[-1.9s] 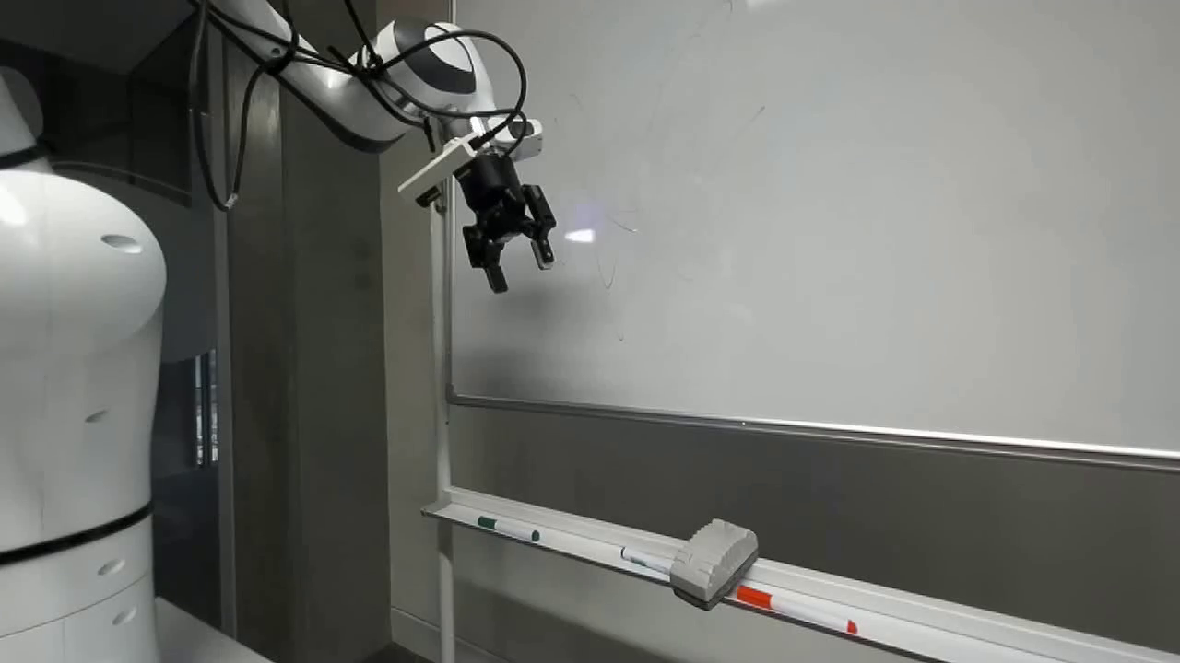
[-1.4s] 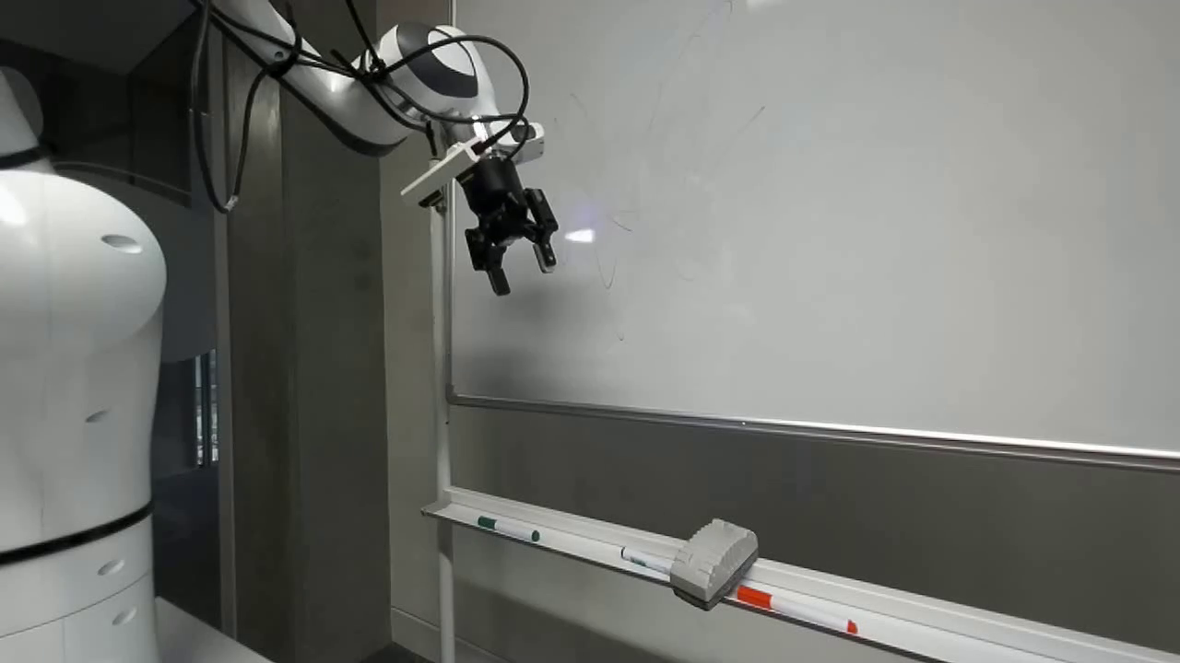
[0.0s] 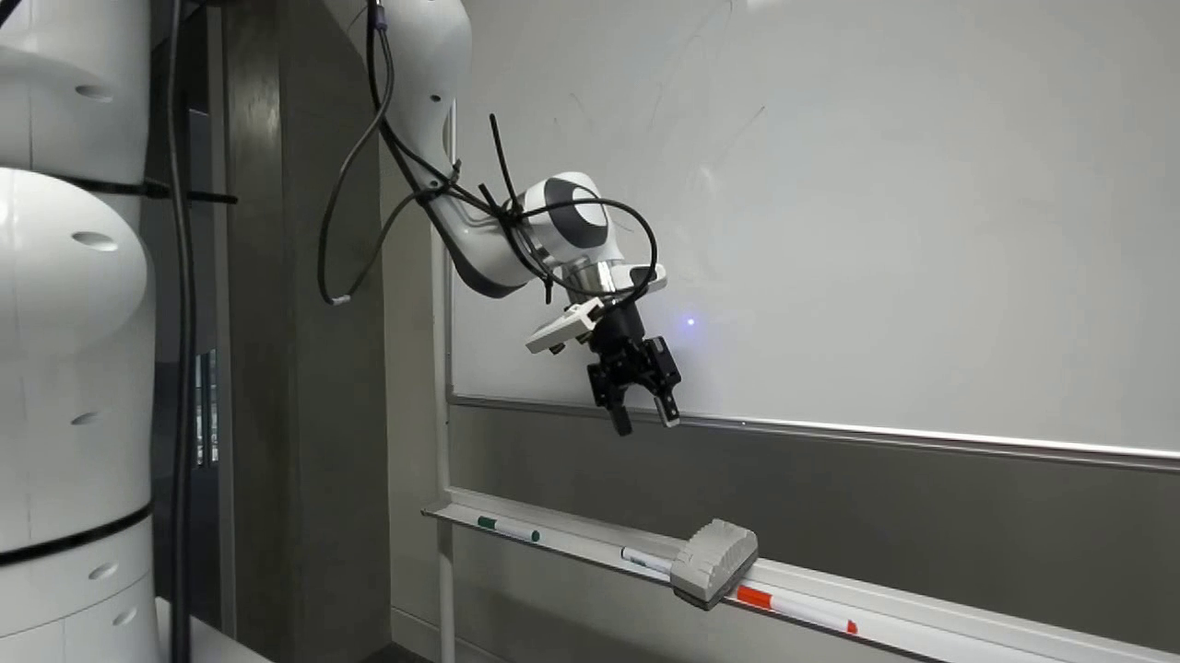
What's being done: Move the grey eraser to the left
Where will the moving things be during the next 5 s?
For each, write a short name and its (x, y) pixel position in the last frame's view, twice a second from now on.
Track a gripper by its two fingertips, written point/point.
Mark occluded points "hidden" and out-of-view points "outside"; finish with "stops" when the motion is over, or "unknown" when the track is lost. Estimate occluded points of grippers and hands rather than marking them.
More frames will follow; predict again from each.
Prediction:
grey eraser: (714, 562) (714, 562) (714, 562) (714, 562) (714, 562) (714, 562) (715, 565) (727, 574) (715, 571) (651, 548) (572, 530)
gripper: (672, 423)/(629, 432) (672, 477)/(624, 477) (672, 484)/(624, 483) (687, 541)/(638, 531) (721, 551)/(671, 538) (730, 564)/(675, 552) (725, 577)/(686, 570) (736, 587)/(696, 577) (724, 583)/(685, 572) (661, 554)/(625, 546) (573, 536)/(540, 529)

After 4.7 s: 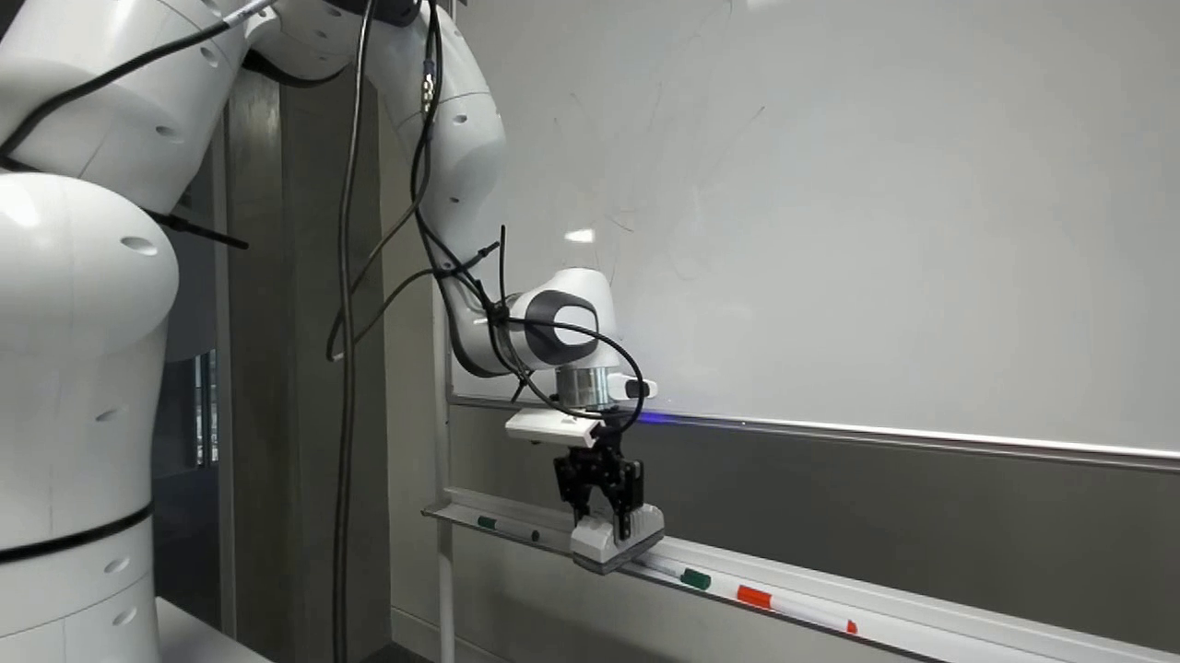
grey eraser: (618, 536) (533, 526) (503, 514) (484, 509) (464, 510) (459, 506) (453, 501) (446, 497) (439, 494) (443, 496) (448, 498)
gripper: (622, 543)/(588, 536) (538, 531)/(506, 524) (508, 522)/(477, 513) (497, 514)/(466, 507) (467, 520)/(437, 513) (467, 512)/(440, 504) (448, 519)/(422, 511) (444, 509)/(418, 501) (439, 502)/(415, 493) (451, 511)/(427, 503) (453, 509)/(429, 503)

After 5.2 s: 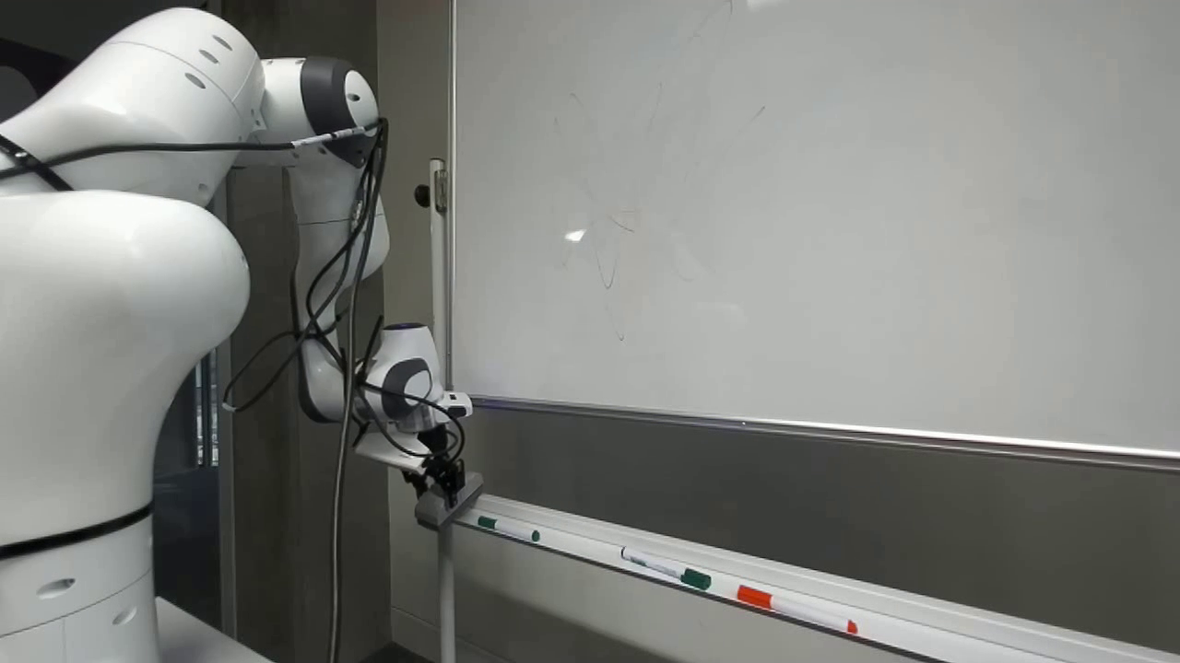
grey eraser: (450, 499) (461, 497) (471, 494) (481, 492) (481, 490) (479, 488) (478, 487) (471, 493) (463, 498) stops
gripper: (450, 507)/(426, 501) (454, 491)/(431, 483) (473, 492)/(451, 485) (482, 503)/(460, 497) (481, 502)/(460, 497) (480, 497)/(459, 493) (478, 497)/(457, 495) (475, 499)/(454, 500) (458, 506)/(437, 508) stops

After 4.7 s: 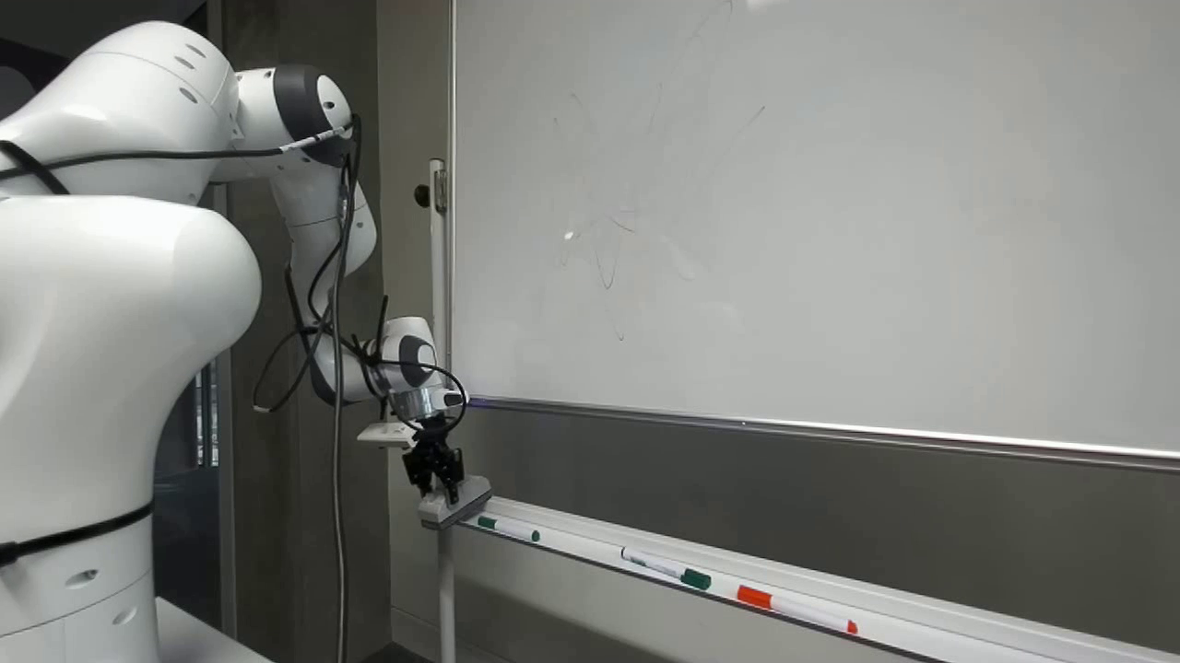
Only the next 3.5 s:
gripper: (453, 505)/(431, 504) (451, 503)/(431, 500) (453, 498)/(434, 493) (459, 499)/(429, 491) (475, 495)/(445, 490) (485, 469)/(454, 467) (493, 469)/(462, 470) (501, 472)/(470, 477)

